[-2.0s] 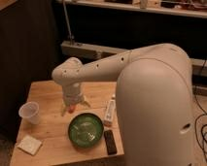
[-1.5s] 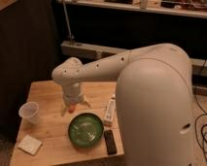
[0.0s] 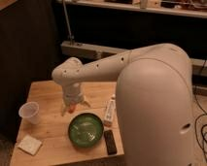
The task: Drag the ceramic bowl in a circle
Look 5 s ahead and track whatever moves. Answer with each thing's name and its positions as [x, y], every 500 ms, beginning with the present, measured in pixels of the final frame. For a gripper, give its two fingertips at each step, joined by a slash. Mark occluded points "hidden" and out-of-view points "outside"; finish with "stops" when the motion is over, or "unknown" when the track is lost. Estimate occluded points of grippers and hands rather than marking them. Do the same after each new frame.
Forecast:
green ceramic bowl: [86, 130] [86, 130] [86, 130] [86, 130] [86, 130] [86, 130] [86, 130] [86, 130] [86, 130] [86, 130] [80, 130]
robot's right gripper: [63, 114]/[86, 105] [63, 114]/[86, 105] [63, 114]/[86, 105] [64, 115]/[87, 107] [66, 118]/[89, 110] [67, 119]/[90, 113] [70, 122]/[92, 116] [72, 124]/[94, 118] [80, 125]/[89, 123] [80, 125]/[88, 123] [53, 135]/[75, 127]

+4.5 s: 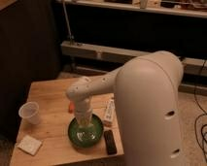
green ceramic bowl: [86, 130] [80, 130] [76, 130] [72, 130] [69, 130] [65, 129] [62, 129] [58, 129] [59, 128] [60, 128] [61, 128]
robot's right gripper: [80, 125]/[88, 123] [53, 135]/[75, 127] [48, 136]/[72, 127] [54, 131]/[77, 124] [61, 130]/[84, 122] [71, 128]/[88, 123] [75, 129]/[82, 127] [72, 120]/[76, 119] [74, 113]/[79, 112] [84, 109]/[88, 108] [88, 108]/[92, 107]

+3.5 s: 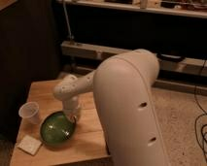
green ceramic bowl: [58, 129] [59, 128] [60, 128] [61, 128] [63, 128] [64, 128] [65, 128] [66, 127] [67, 127] [69, 127] [70, 127]
robot's right gripper: [72, 120]/[76, 119] [74, 113]/[79, 112] [84, 109]/[88, 108] [88, 108]/[92, 107] [89, 114]/[94, 113] [88, 121]/[92, 119] [82, 129]/[87, 127] [70, 127]/[74, 124] [78, 117]/[82, 115] [86, 111]/[90, 109] [83, 119]/[87, 116]

